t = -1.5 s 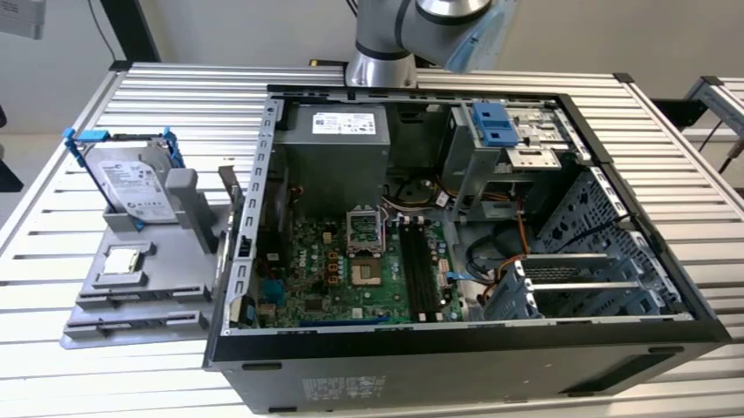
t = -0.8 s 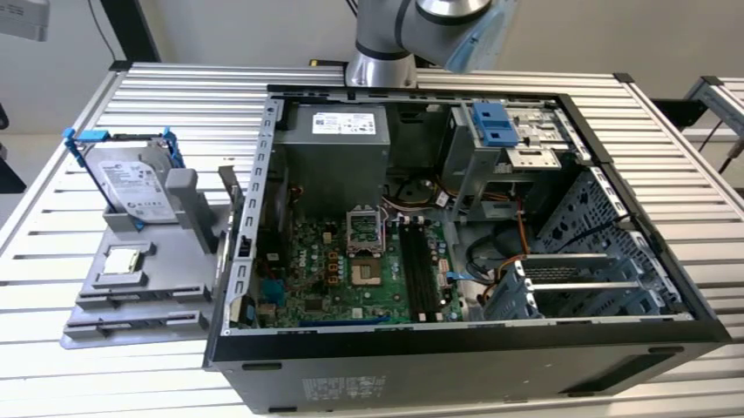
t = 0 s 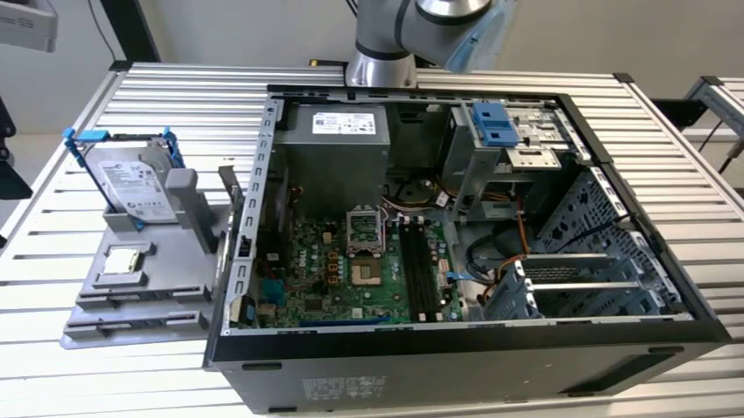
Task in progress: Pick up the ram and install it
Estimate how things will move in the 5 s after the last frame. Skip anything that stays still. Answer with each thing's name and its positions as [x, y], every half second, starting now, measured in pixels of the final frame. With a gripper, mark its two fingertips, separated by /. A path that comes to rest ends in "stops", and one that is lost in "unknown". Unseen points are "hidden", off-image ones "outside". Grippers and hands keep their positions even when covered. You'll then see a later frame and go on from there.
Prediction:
black robot gripper: [30, 195]/[3, 243] [35, 198]/[10, 246] [40, 201]/[17, 249] [45, 204]/[23, 252] [50, 208]/[29, 256] [55, 212]/[34, 260] [60, 216]/[40, 263] [65, 221]/[45, 268] [68, 224]/[49, 271] [73, 228]/[54, 275] [77, 232]/[59, 279]

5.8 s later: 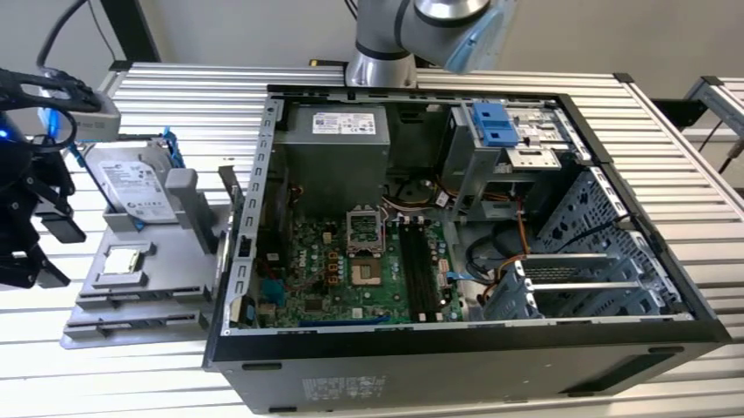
black robot gripper: [84, 239]/[67, 283] [88, 242]/[72, 285] [93, 244]/[78, 287] [97, 247]/[82, 290] [101, 251]/[87, 293] [104, 256]/[90, 297] [106, 259]/[92, 300] [109, 263]/[96, 303] [113, 269]/[100, 309] [116, 277]/[103, 317] [119, 285]/[106, 326]

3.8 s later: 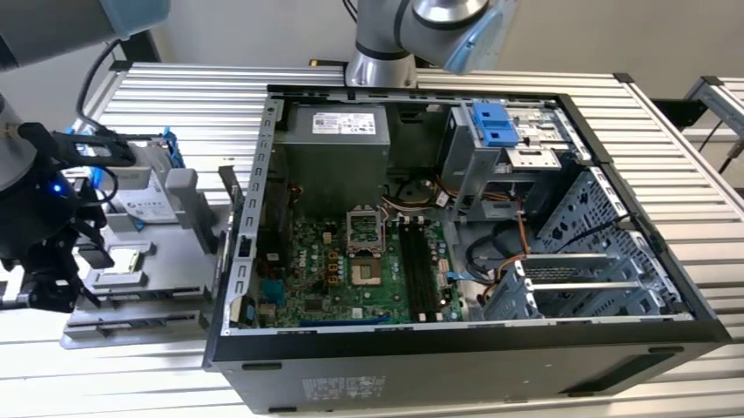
black robot gripper: [112, 266]/[99, 305] [115, 274]/[102, 314] [118, 282]/[105, 322] [121, 290]/[108, 331] [124, 297]/[111, 338] [126, 299]/[113, 340] [128, 301]/[116, 342] [130, 303]/[118, 343] [133, 305]/[121, 345] [132, 310]/[123, 339] [131, 315]/[125, 333]

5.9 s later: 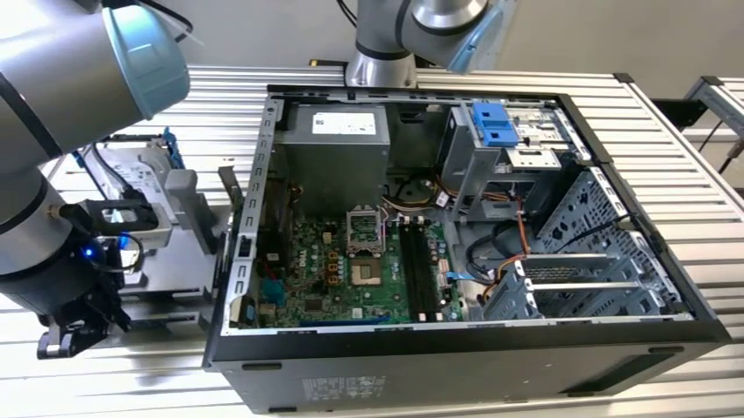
RAM stick: [134, 322] [134, 322] [134, 322] [131, 320] [126, 317] [117, 310] [107, 303] [96, 295] [85, 283] [73, 270] [61, 256]
black robot gripper: [129, 320]/[127, 326] [129, 320]/[127, 326] [129, 320]/[127, 326] [127, 318]/[124, 324] [121, 312]/[117, 319] [113, 306]/[109, 313] [104, 298]/[101, 305] [94, 289]/[91, 296] [83, 278]/[78, 284] [69, 265]/[65, 272] [54, 250]/[49, 257]

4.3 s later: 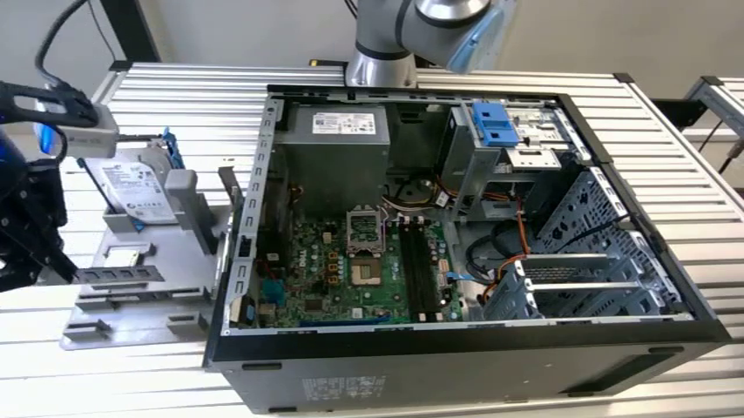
RAM stick: [78, 276] [66, 262] [54, 247] [42, 232] [33, 223] [26, 216] [26, 211] [53, 211] [82, 209] [109, 208] [135, 207]
black robot gripper: [76, 271]/[71, 278] [60, 256]/[55, 263] [45, 242]/[39, 249] [29, 228]/[24, 234] [19, 218]/[14, 225] [13, 212]/[7, 219] [13, 207]/[7, 214] [40, 206]/[34, 214] [67, 205]/[61, 213] [94, 204]/[88, 212] [120, 203]/[115, 212]

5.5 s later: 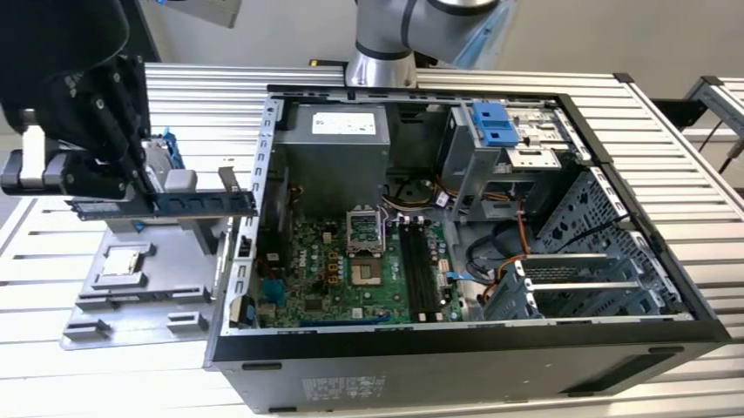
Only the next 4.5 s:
RAM stick: [164, 206] [187, 205] [215, 203] [245, 202] [269, 201] [293, 199] [317, 198] [338, 197] [355, 196] [371, 194]
black robot gripper: [146, 202]/[142, 210] [171, 201]/[168, 209] [198, 200]/[194, 208] [227, 199]/[222, 207] [250, 195]/[246, 203] [273, 192]/[269, 200] [295, 189]/[293, 197] [319, 187]/[317, 195] [344, 186]/[343, 194] [369, 186]/[369, 194]

